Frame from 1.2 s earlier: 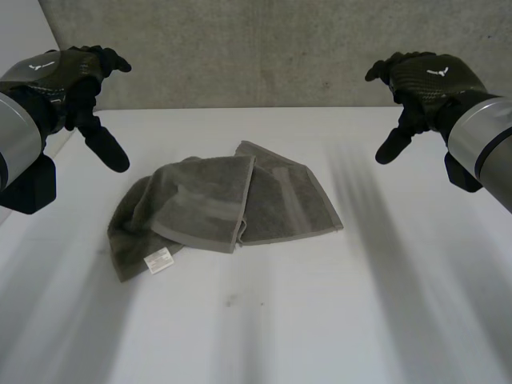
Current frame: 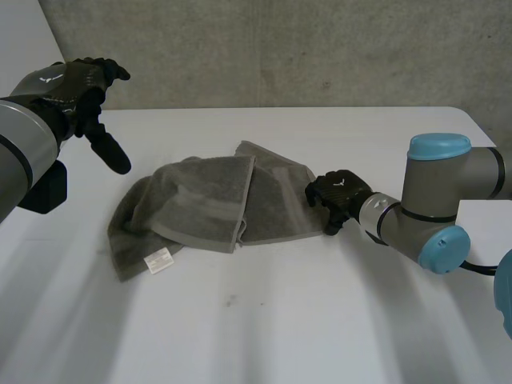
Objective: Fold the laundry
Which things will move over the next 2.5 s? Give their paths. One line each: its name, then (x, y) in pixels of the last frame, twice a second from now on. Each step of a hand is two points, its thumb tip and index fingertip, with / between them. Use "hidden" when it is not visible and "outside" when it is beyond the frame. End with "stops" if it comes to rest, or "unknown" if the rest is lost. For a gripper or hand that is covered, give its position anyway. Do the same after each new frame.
gray towel: (218, 206) (216, 205) (215, 204) (228, 203) (264, 202) (300, 201)
left hand: (126, 170)/(128, 78) (132, 177)/(135, 89) (138, 185)/(142, 100) (156, 198)/(160, 126) (193, 218)/(193, 174) (230, 238)/(226, 222)
right hand: (329, 232)/(312, 204) (327, 217)/(314, 196) (325, 201)/(316, 187) (339, 177)/(332, 165) (375, 138)/(367, 123) (412, 100)/(402, 80)

